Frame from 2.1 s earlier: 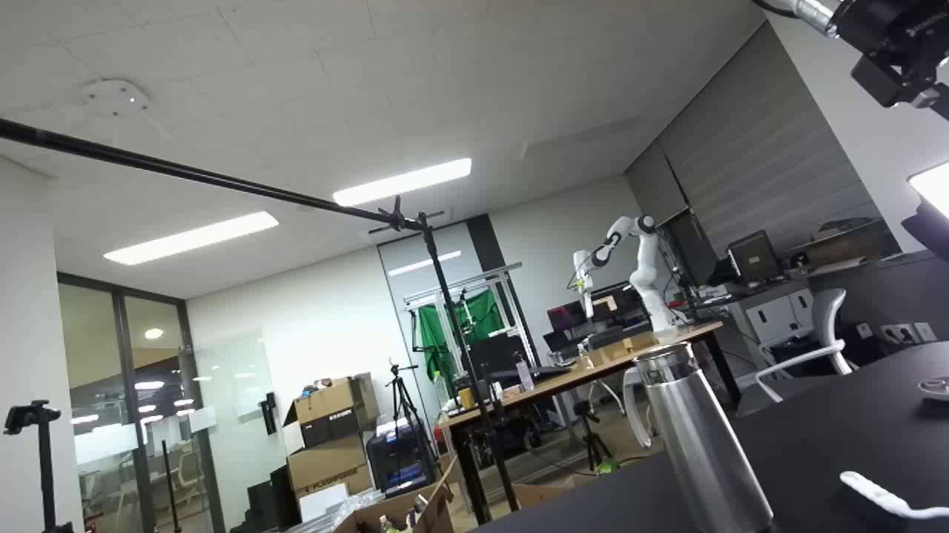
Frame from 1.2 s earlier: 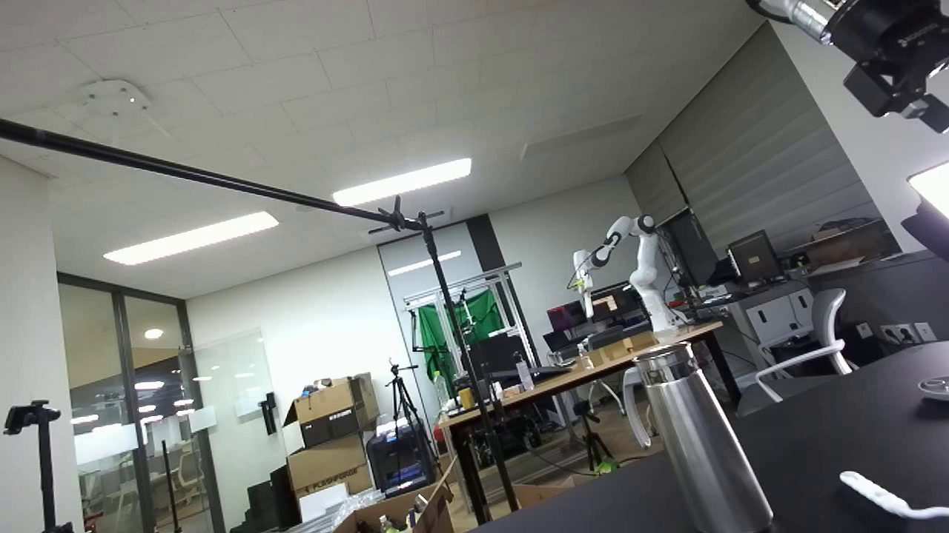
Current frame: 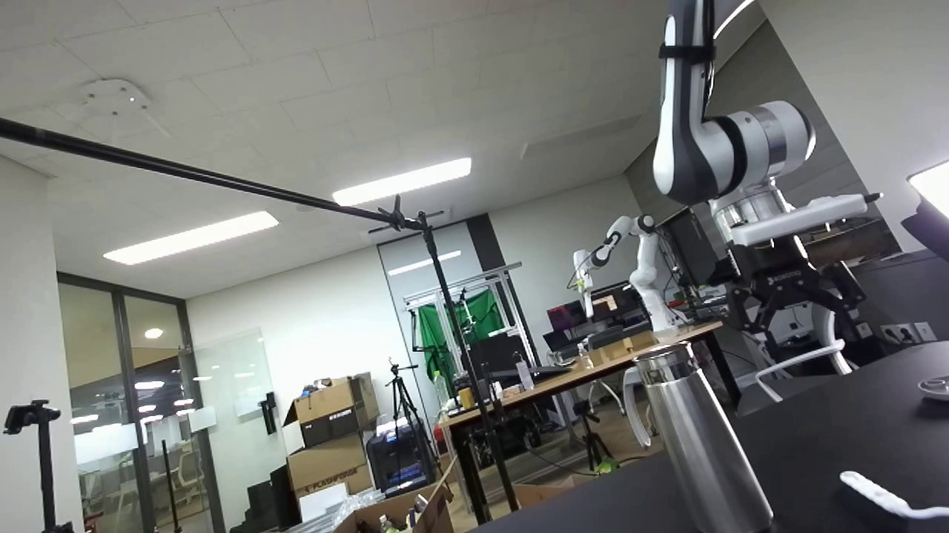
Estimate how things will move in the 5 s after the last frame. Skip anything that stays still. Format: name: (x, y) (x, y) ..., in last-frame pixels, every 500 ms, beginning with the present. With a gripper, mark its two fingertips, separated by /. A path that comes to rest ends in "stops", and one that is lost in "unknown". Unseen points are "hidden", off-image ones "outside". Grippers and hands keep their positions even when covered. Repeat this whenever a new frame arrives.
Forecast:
white bottle brush with blue sponge head: (908, 509) (908, 509) (908, 509) (908, 509) (902, 500) (879, 466) (857, 432) (838, 404) (826, 391) (793, 365) (718, 315)
gripper: (850, 339)/(781, 356) (850, 342)/(782, 360) (864, 389)/(792, 404) (893, 448)/(816, 462) (898, 490)/(845, 499) (854, 470)/(836, 474) (776, 378)/(760, 382) (730, 323)/(716, 328) (732, 325)/(718, 330) (683, 276)/(672, 281) (618, 220)/(608, 226)

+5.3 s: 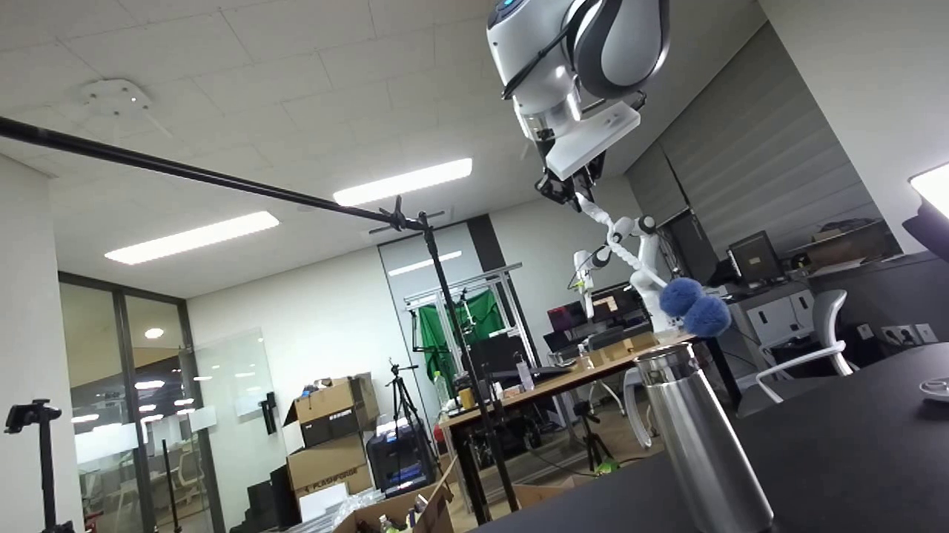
white bottle brush with blue sponge head: (667, 281) (630, 266) (627, 266) (632, 275) (631, 276) (629, 279) (624, 286) (618, 299) (618, 309) (623, 315) (625, 317)
gripper: (585, 200)/(576, 208) (557, 182)/(547, 189) (557, 182)/(547, 189) (563, 191)/(553, 198) (562, 191)/(552, 197) (558, 196)/(548, 202) (552, 202)/(542, 209) (548, 218)/(538, 224) (550, 225)/(540, 231) (559, 228)/(549, 234) (562, 229)/(552, 235)

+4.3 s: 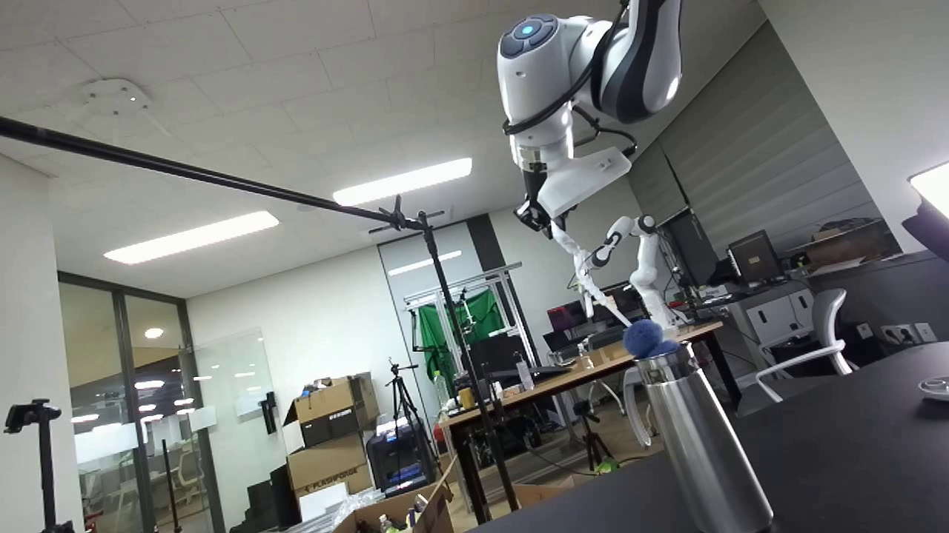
white bottle brush with blue sponge head: (621, 314) (624, 316) (627, 318) (625, 317) (625, 319) (629, 328) (639, 340) (685, 374) (694, 379) stops
gripper: (556, 229)/(546, 235) (561, 228)/(551, 234) (564, 232)/(554, 239) (564, 233)/(554, 239) (554, 234)/(544, 242) (556, 240)/(546, 247) (567, 247)/(557, 254) (578, 238)/(553, 255) (591, 217)/(553, 241) (609, 244)/(568, 266) (611, 230)/(568, 253)

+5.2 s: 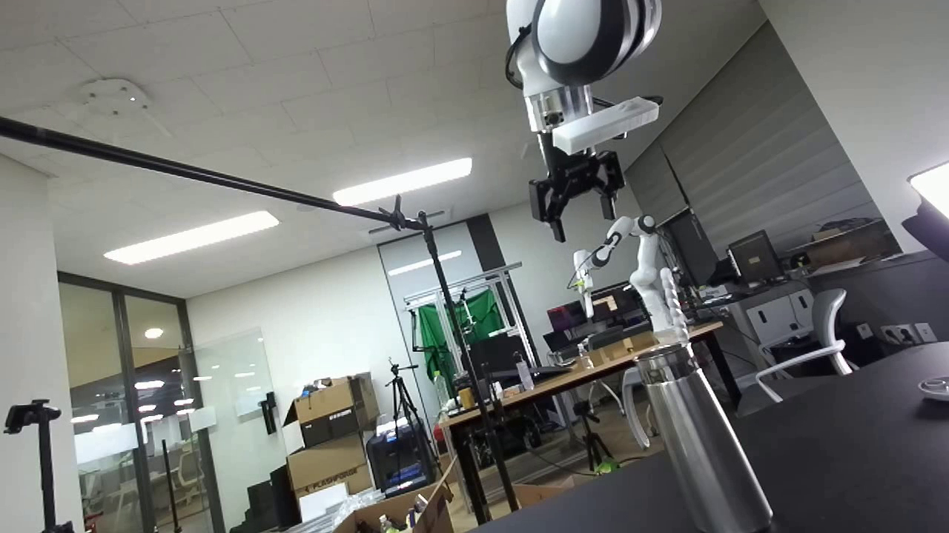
gripper: (605, 218)/(562, 239) (596, 218)/(548, 231) (609, 216)/(561, 227) (600, 214)/(555, 225) (605, 218)/(560, 230) (661, 231)/(611, 247) (690, 232)/(638, 251) (708, 245)/(655, 269) (717, 248)/(664, 282) (718, 248)/(664, 282) (717, 266)/(660, 297)

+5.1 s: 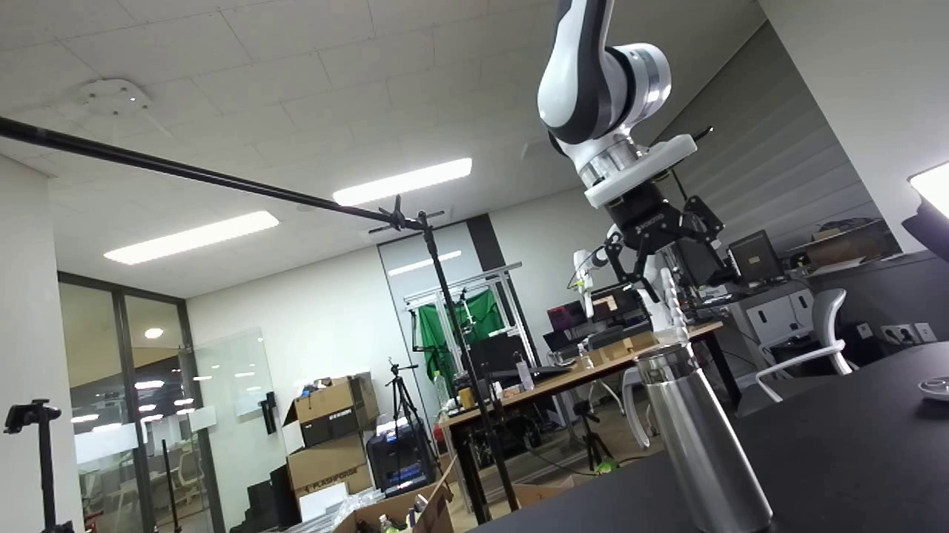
white bottle brush with blue sponge head: (694, 379) (694, 379) (694, 379) (694, 379) (696, 379) (707, 374) (726, 352) (726, 324) (712, 295) (707, 276) (718, 285)
stainless steel jug: (701, 441) (701, 441) (701, 441) (701, 441) (703, 440) (718, 435) (765, 422) (792, 419) (792, 419) (790, 417) (786, 412)
gripper: (717, 270)/(659, 300) (709, 287)/(649, 311) (710, 295)/(648, 314) (713, 298)/(649, 316) (703, 308)/(664, 319) (689, 313)/(678, 317) (697, 289)/(686, 294) (691, 269)/(681, 274) (680, 227)/(671, 233) (661, 190)/(653, 196) (680, 205)/(671, 210)

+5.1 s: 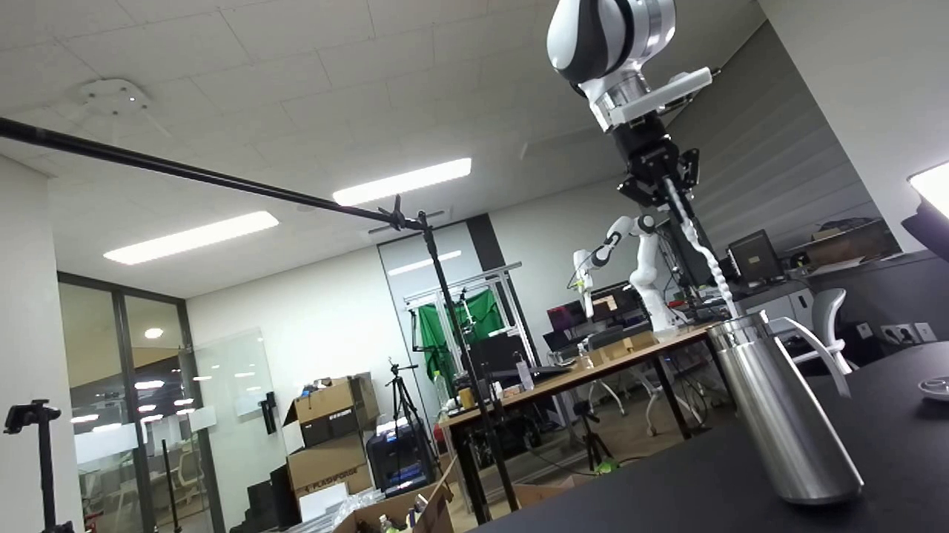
white bottle brush with blue sponge head: (721, 287) (746, 334) (751, 341) (724, 295) (727, 303) (738, 318) (724, 289) (711, 272) (711, 273) (710, 275) (724, 303)
gripper: (688, 218)/(679, 223) (711, 269)/(702, 272) (717, 280)/(709, 284) (686, 215)/(678, 219) (697, 234)/(690, 239) (721, 268)/(714, 272) (686, 203)/(680, 207) (686, 225)/(680, 229) (724, 270)/(718, 275) (680, 206)/(674, 210) (694, 244)/(688, 248)

